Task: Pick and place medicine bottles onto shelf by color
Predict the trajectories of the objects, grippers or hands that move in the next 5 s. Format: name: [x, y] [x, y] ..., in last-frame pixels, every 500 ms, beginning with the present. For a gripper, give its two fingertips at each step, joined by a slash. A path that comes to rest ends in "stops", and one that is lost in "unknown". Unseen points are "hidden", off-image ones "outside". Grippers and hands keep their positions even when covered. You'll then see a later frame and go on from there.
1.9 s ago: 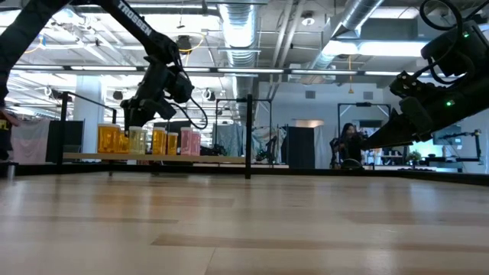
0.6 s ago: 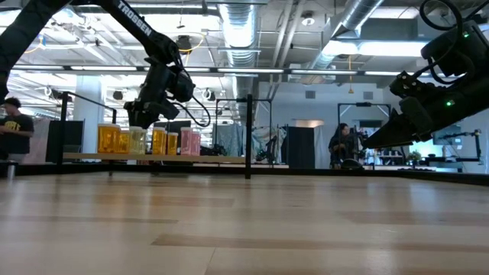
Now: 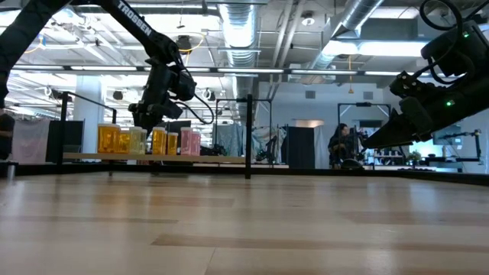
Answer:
robot's left gripper: [137, 140]/[141, 141] [142, 141]/[145, 142] [144, 132]/[148, 132] [139, 129]/[143, 130] [136, 136]/[140, 137] [133, 135]/[137, 137] [145, 137]/[147, 138] [144, 136]/[147, 138] [147, 137]/[151, 138] [153, 126]/[158, 127] [153, 97]/[159, 97]

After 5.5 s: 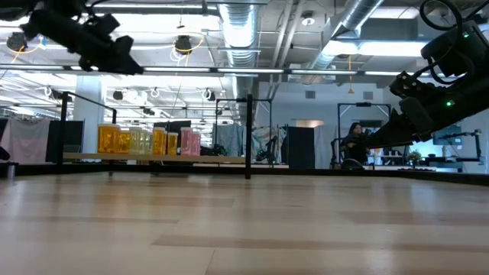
robot's left gripper: [136, 74]/[143, 73] [128, 63]/[134, 61] [125, 58]/[130, 56] [124, 77]/[130, 75] [121, 91]/[128, 92] stops
robot's right gripper: [364, 145]/[368, 148] [364, 145]/[368, 148] [364, 146]/[368, 148] [364, 146]/[368, 148] [364, 146]/[368, 148] [366, 118]/[369, 125] [372, 75]/[374, 89] [375, 84]/[385, 95] [390, 94]/[406, 102] stops

